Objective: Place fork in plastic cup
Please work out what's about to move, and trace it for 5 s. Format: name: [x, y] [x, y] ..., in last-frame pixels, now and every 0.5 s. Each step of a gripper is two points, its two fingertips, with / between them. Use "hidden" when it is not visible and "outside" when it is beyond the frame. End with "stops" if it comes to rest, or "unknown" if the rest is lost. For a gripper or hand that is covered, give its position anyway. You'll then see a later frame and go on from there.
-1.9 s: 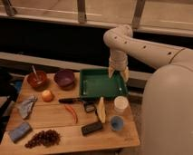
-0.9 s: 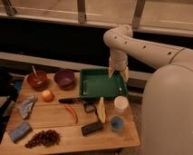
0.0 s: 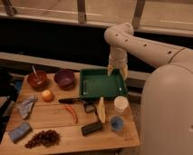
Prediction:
robot's right gripper: [110, 76]/[127, 80] [96, 68]/[112, 71] [79, 59]/[95, 62] [63, 55]/[81, 55] [63, 58]/[80, 58] [51, 64]/[68, 63] [43, 61]/[60, 60] [41, 59]/[58, 58] [36, 63]/[52, 61] [32, 66]/[48, 64] [27, 67]/[42, 64]

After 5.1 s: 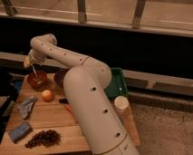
metal fork: [36, 75] [36, 75] [36, 75] [36, 75] [36, 75] [36, 75] [36, 75] [36, 75] [36, 75] [35, 74] [36, 69]
robot's right gripper: [26, 66]/[42, 64] [26, 67]/[42, 64] [26, 69]/[41, 66] [27, 72]/[42, 69] [27, 72]/[41, 69] [27, 73]/[42, 71] [28, 75]/[42, 72] [27, 76]/[41, 74] [31, 76]/[35, 76] [33, 75]/[34, 75] [33, 73]/[34, 73]

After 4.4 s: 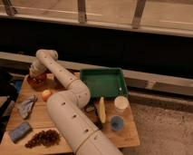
metal fork: [35, 75] [36, 70] [37, 65] [44, 64] [54, 66] [62, 69] [69, 72] [72, 75] [76, 76] [84, 78] [97, 80]
robot's right gripper: [33, 76]/[34, 75] [33, 74]/[34, 74] [34, 66]/[35, 66] [44, 64]/[45, 64] [55, 66]/[56, 66] [63, 68]/[64, 68] [73, 73]/[74, 73] [75, 75]/[76, 75] [75, 75]/[76, 75] [85, 76]/[86, 77] [98, 79]/[99, 79]

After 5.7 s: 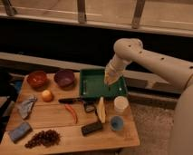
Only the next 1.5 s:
metal fork: [108, 85] [112, 90] [112, 91] [116, 96]
robot's right gripper: [107, 84]/[108, 84] [111, 88]/[112, 88] [111, 88]/[112, 88] [116, 94]/[117, 94]

